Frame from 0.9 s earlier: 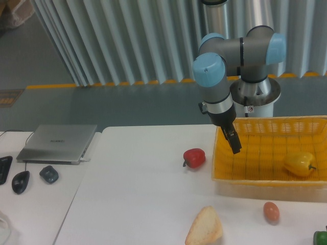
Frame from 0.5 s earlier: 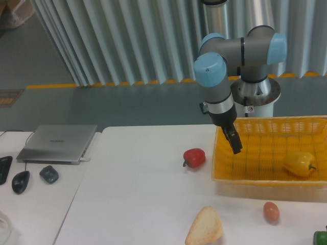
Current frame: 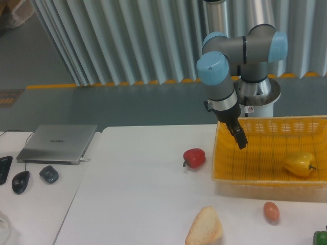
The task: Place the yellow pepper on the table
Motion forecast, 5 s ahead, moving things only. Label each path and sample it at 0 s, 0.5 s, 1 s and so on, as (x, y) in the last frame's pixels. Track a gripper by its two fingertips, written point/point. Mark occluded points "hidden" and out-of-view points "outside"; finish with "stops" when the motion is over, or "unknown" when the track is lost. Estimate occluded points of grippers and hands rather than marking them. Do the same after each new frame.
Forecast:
gripper: (243, 147)/(232, 129) (249, 146)/(237, 129) (263, 149)/(259, 128) (277, 154)/(278, 131) (285, 169)/(289, 145) (293, 173)/(299, 149) (301, 170)/(309, 146) (300, 170)/(306, 147) (301, 169)/(307, 149) (302, 168)/(305, 151) (305, 165)/(307, 151)

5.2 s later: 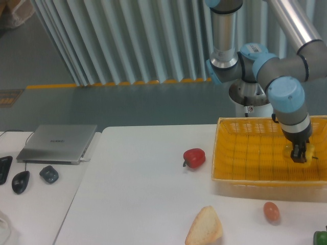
yellow bell pepper: (298, 154) (278, 158) (254, 169) (233, 180) (237, 185) (233, 195) (232, 201) (231, 203) stops
gripper: (304, 159)/(307, 145) (288, 157)/(286, 143) (263, 168)/(256, 156) (241, 179)/(231, 169) (249, 179)/(236, 173) (243, 190)/(229, 184) (240, 196)/(225, 190) (241, 197)/(225, 192) (250, 196)/(224, 188) (251, 181)/(228, 169) (255, 161)/(237, 144)

